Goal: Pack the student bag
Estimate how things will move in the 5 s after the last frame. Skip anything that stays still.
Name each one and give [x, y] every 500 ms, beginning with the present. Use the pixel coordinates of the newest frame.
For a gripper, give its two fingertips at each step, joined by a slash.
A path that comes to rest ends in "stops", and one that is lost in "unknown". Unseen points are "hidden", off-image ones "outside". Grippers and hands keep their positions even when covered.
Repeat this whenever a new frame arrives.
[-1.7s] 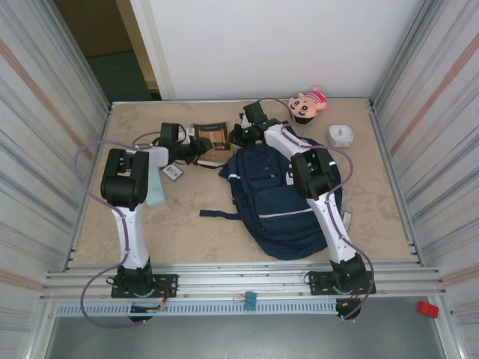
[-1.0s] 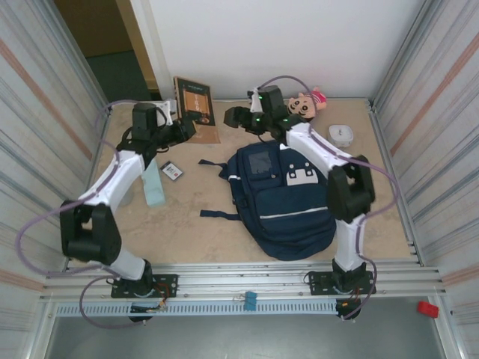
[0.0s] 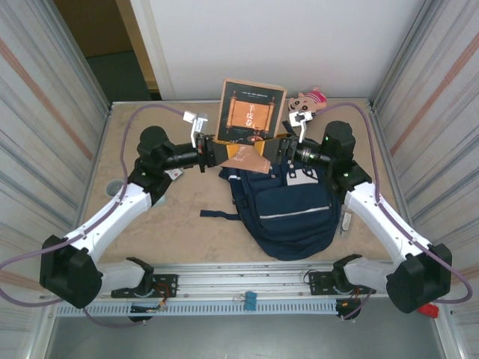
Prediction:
orange and black book: [249, 126] [252, 127] [251, 149] [254, 168] [247, 161] [250, 151] [278, 134] [314, 139] [328, 149] [323, 150] [321, 150]
navy blue backpack: [285, 196] [285, 196] [285, 196] [285, 196] [285, 196] [285, 196] [285, 196] [285, 196] [284, 196] [249, 175] [235, 167]
robot's left gripper: [236, 144]/[237, 146] [240, 144]/[241, 146] [228, 145]/[237, 165] [225, 161]/[229, 190] [230, 171]/[231, 175] [221, 151]/[221, 155] [228, 137]/[230, 153] [265, 149]/[275, 170] [261, 167]/[270, 186] [210, 152]/[224, 165] [246, 154]/[256, 177]
robot's right gripper: [257, 142]/[266, 138] [261, 144]/[263, 139] [265, 155]/[266, 153] [270, 183]/[270, 179] [269, 178]/[272, 161] [278, 164]/[288, 147] [282, 150]/[283, 148] [329, 142]/[332, 143] [334, 159]/[337, 160] [328, 158]/[331, 160] [326, 156]/[329, 158]

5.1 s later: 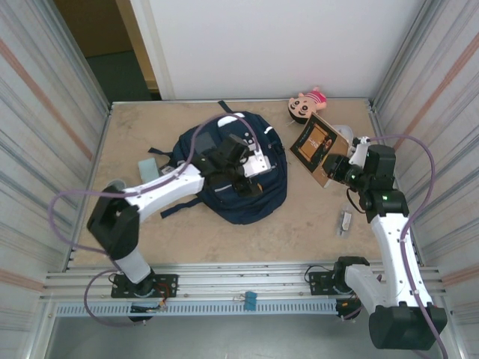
orange and black book: [320, 150] [317, 162] [307, 175] [271, 181] [249, 163] [234, 158] [235, 159] hidden hidden hidden hidden
robot's left gripper: [250, 162]/[259, 185] [249, 176]/[253, 188] [246, 147]/[247, 148] [242, 134]/[242, 135] [241, 135]/[242, 136] [240, 131]/[240, 132] [237, 129]/[237, 129] [244, 146]/[245, 147] [258, 190]/[260, 193] [232, 150]/[248, 163] [187, 171]/[206, 173]
robot's right gripper: [326, 157]/[329, 158] [326, 162]/[329, 163] [318, 184]/[320, 185] [278, 186]/[279, 188] [252, 164]/[253, 166] [240, 155]/[242, 159] [248, 162]/[254, 175] [275, 161]/[283, 174] [301, 173]/[313, 182] [259, 189]/[275, 176] [244, 224]/[248, 203]

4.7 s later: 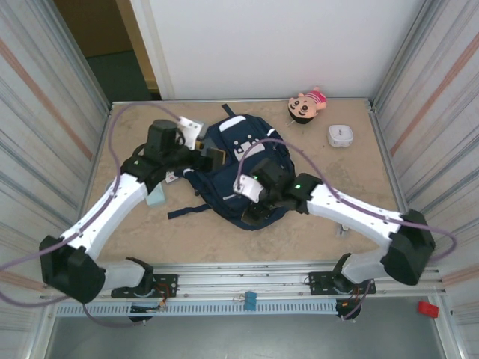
navy blue backpack: [240, 171] [241, 166] [241, 161] [241, 156] [241, 155] [240, 156] [238, 157] [241, 160] [245, 163] [248, 165] [250, 165]
robot's left gripper: [204, 145]/[223, 154] [185, 178]/[203, 178] [195, 178]/[209, 179] [199, 180]/[211, 184] [211, 181]/[213, 182] [226, 187]/[226, 188] [244, 194]/[247, 200] [227, 179]/[232, 204] [236, 178]/[239, 198] [244, 187]/[244, 188] [246, 190]/[246, 191]
robot's right gripper: [244, 213]/[253, 192] [247, 219]/[248, 209] [256, 184]/[256, 183] [264, 174]/[264, 173] [263, 173]/[263, 173] [261, 179]/[262, 178] [258, 185]/[258, 184] [267, 190]/[267, 189] [270, 192]/[269, 191] [272, 189]/[272, 186] [252, 186]/[267, 178]

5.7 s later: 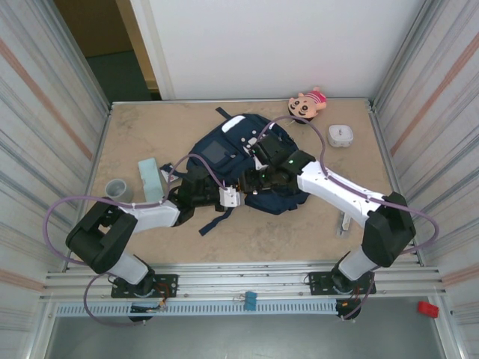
navy blue backpack: [249, 164] [249, 164] [249, 164] [250, 164] [251, 164] [250, 164] [250, 163] [248, 164] [243, 167] [236, 172] [237, 176]
robot's left gripper: [247, 191]/[247, 192] [247, 191]/[247, 192] [247, 191]/[247, 191] [247, 191]/[248, 192] [247, 191]/[247, 192] [247, 191]/[247, 192] [247, 191]/[247, 192] [242, 189]/[243, 190] [239, 184]/[242, 202] [255, 201]/[255, 202] [237, 199]/[237, 200]
robot's right gripper: [243, 182]/[256, 181] [253, 180]/[259, 179] [260, 179]/[260, 179] [263, 177]/[274, 180] [255, 176]/[264, 176] [255, 185]/[260, 184] [261, 184]/[261, 184] [294, 180]/[294, 180] [281, 188]/[282, 188] [265, 192]/[265, 192] [305, 178]/[305, 179]

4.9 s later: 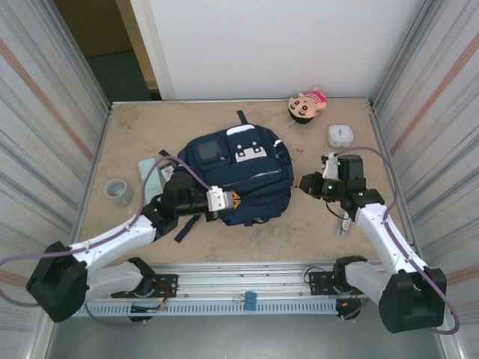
navy blue backpack: [237, 174] [234, 181] [230, 188] [228, 194] [227, 196] [223, 198] [221, 202] [216, 200] [213, 199] [211, 198] [209, 197]
robot's left gripper: [239, 198]/[239, 199] [232, 200]/[232, 201] [228, 181]/[233, 201] [262, 181]/[271, 200] [271, 194]/[271, 195] [262, 201]/[262, 201] [259, 208]/[259, 208] [243, 203]/[243, 204] [241, 195]/[241, 196] [233, 207]/[232, 207] [230, 211]/[229, 211]
robot's right gripper: [300, 181]/[300, 181] [299, 170]/[300, 170] [286, 160]/[287, 160] [282, 170]/[282, 171] [287, 173]/[287, 173] [281, 170]/[282, 170] [298, 153]/[307, 158] [282, 179]/[292, 185] [283, 176]/[291, 182] [274, 185]/[282, 190] [267, 193]/[274, 200]

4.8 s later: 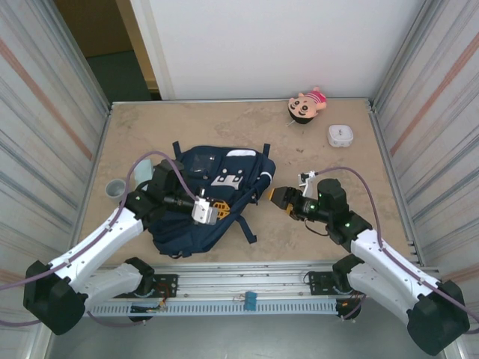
navy blue backpack: [209, 197] [214, 195] [221, 192] [222, 193] [226, 189] [239, 179] [238, 179] [237, 179] [237, 179] [236, 178] [235, 175]
robot's left gripper: [229, 210]/[229, 210] [238, 207]/[238, 208] [264, 181]/[263, 200] [201, 161]/[220, 168] [196, 184]/[214, 181] [207, 172]/[230, 174] [237, 169]/[246, 190] [259, 189]/[259, 213] [253, 191]/[255, 215] [245, 177]/[252, 203] [248, 178]/[254, 199]
robot's right gripper: [268, 194]/[276, 200] [271, 188]/[279, 196] [290, 177]/[299, 188] [267, 196]/[281, 204] [269, 199]/[273, 202] [286, 177]/[294, 183] [293, 167]/[303, 173] [291, 183]/[302, 191] [270, 196]/[280, 208] [271, 204]/[271, 205] [267, 195]/[267, 195]

